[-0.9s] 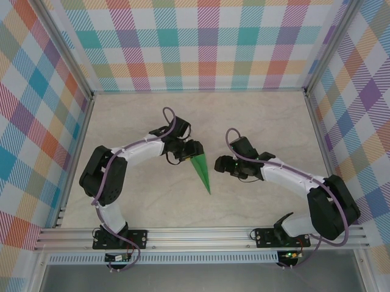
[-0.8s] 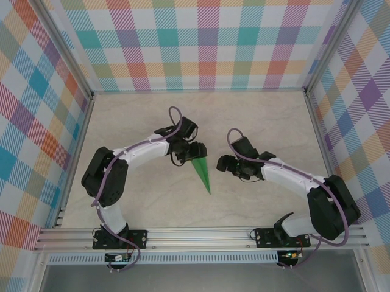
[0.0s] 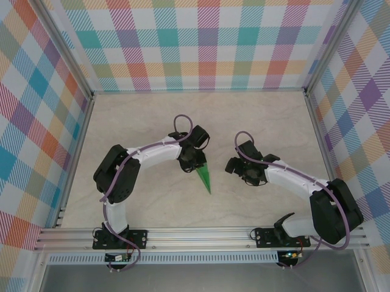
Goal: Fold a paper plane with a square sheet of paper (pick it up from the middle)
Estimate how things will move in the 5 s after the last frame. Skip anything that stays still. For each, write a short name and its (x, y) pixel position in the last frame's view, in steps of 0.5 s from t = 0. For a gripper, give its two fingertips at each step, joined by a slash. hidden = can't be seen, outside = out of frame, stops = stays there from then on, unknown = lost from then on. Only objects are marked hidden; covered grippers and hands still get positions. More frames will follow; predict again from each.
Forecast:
green paper plane: (201, 166) (215, 155) (211, 165) (200, 167) (199, 169) (199, 169) (200, 169) (200, 169) (201, 169) (208, 157) (212, 147)
robot's left gripper: (198, 167)/(199, 167) (213, 152)/(213, 152) (203, 164)/(203, 164) (192, 169)/(192, 169) (182, 163)/(189, 159) (162, 161)/(177, 152) (161, 162)/(178, 152) (160, 162)/(178, 152) stops
robot's right gripper: (231, 169)/(248, 177) (232, 161)/(250, 170) (233, 159)/(250, 169) (212, 165)/(227, 170) (200, 168)/(213, 168) (196, 171)/(210, 172) (194, 174)/(208, 174) (199, 175)/(206, 175) (201, 175)/(206, 175) (209, 170)/(211, 170) (217, 147)/(218, 147)

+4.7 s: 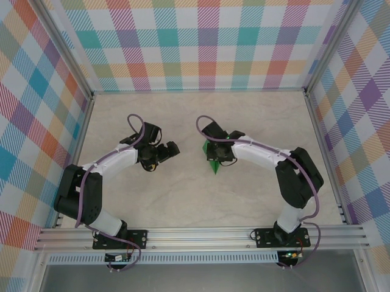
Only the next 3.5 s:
green paper plane: (212, 150) (211, 146) (210, 142) stops
robot's left gripper: (158, 163)/(175, 153) (159, 164)/(176, 154) (154, 160)/(172, 151) (128, 140)/(148, 130) (108, 152)/(129, 143) (121, 147)/(141, 144) (126, 146)/(146, 145) (126, 146)/(146, 145)
robot's right gripper: (215, 156)/(216, 156) (214, 148)/(216, 148) (213, 148)/(216, 148) (212, 117)/(231, 119) (263, 135)/(286, 141) (262, 140)/(283, 143) (258, 140)/(278, 141) (257, 140)/(278, 140)

